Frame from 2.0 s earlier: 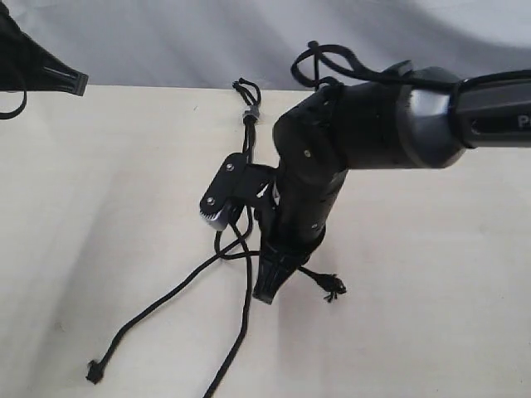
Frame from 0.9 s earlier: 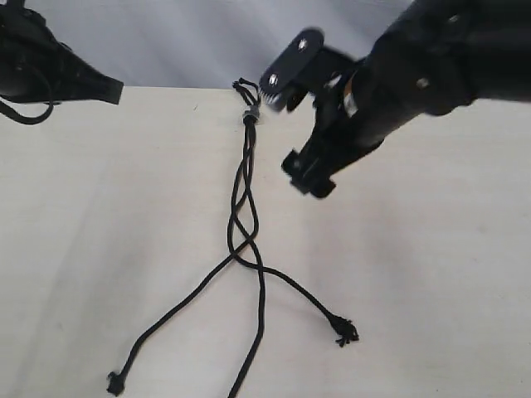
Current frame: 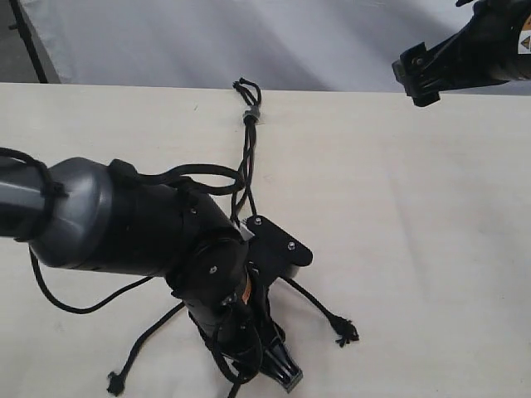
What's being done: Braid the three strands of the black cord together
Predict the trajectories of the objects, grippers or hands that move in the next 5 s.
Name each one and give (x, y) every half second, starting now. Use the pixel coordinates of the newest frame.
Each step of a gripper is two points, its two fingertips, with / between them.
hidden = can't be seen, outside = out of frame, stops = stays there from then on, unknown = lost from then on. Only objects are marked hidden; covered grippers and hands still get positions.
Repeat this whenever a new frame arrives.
black three-strand cord: (241, 248) (240, 248) (235, 244) (233, 247) (232, 249) stops
robot's left gripper: (220, 286)/(252, 313) (230, 301)/(231, 302) (186, 241)/(187, 242) (154, 231)/(155, 232) (165, 266)/(166, 268) (187, 286)/(188, 288) (173, 272)/(174, 273) (160, 264)/(186, 292) (25, 66)/(48, 75) outside outside
robot's right gripper: (423, 62)/(508, 26) (423, 62)/(508, 26) (423, 62)/(508, 27) (422, 62)/(507, 27) (422, 62)/(507, 28) (421, 61)/(507, 28) (421, 61)/(507, 28) (415, 61)/(501, 38) (277, 184)/(345, 134) (209, 316)/(216, 305) (235, 291)/(235, 291)

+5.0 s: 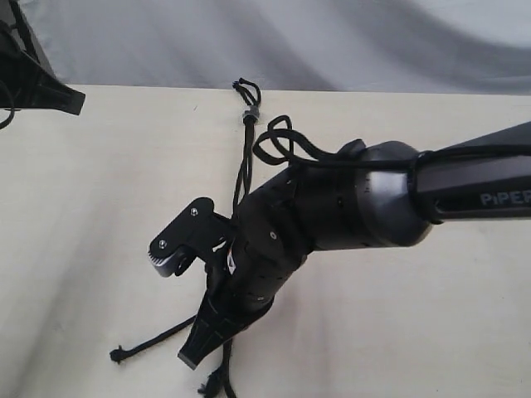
black three-strand cord: (231, 252) (231, 252) (231, 252) (232, 252) (234, 252) (234, 252) (235, 247) (237, 242) (231, 252) (228, 257) (228, 258)
robot's right gripper: (235, 291)/(235, 291) (268, 285)/(268, 285) (236, 279)/(236, 279) (245, 302)/(245, 302) (263, 293)/(263, 293) (204, 354)/(244, 313) (237, 348)/(239, 345) (286, 260)/(287, 258) (256, 330)/(256, 327) (271, 311)/(272, 308) (266, 323)/(281, 267)

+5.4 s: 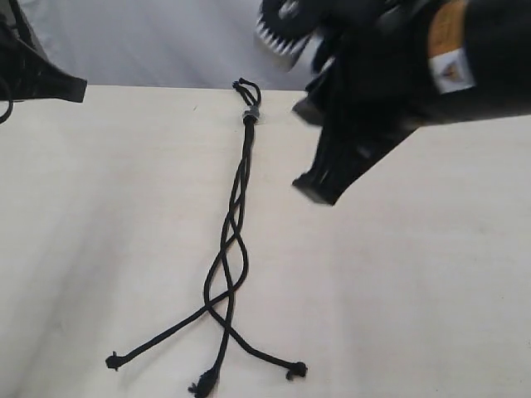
robot's right gripper: (332, 93)/(343, 78) (434, 44)/(435, 43) (436, 40)/(436, 40) (436, 40)/(436, 40) (436, 40)/(436, 40) (436, 42)/(436, 41) (436, 42)/(436, 41) (436, 42)/(436, 41) (345, 109)/(346, 108) outside outside

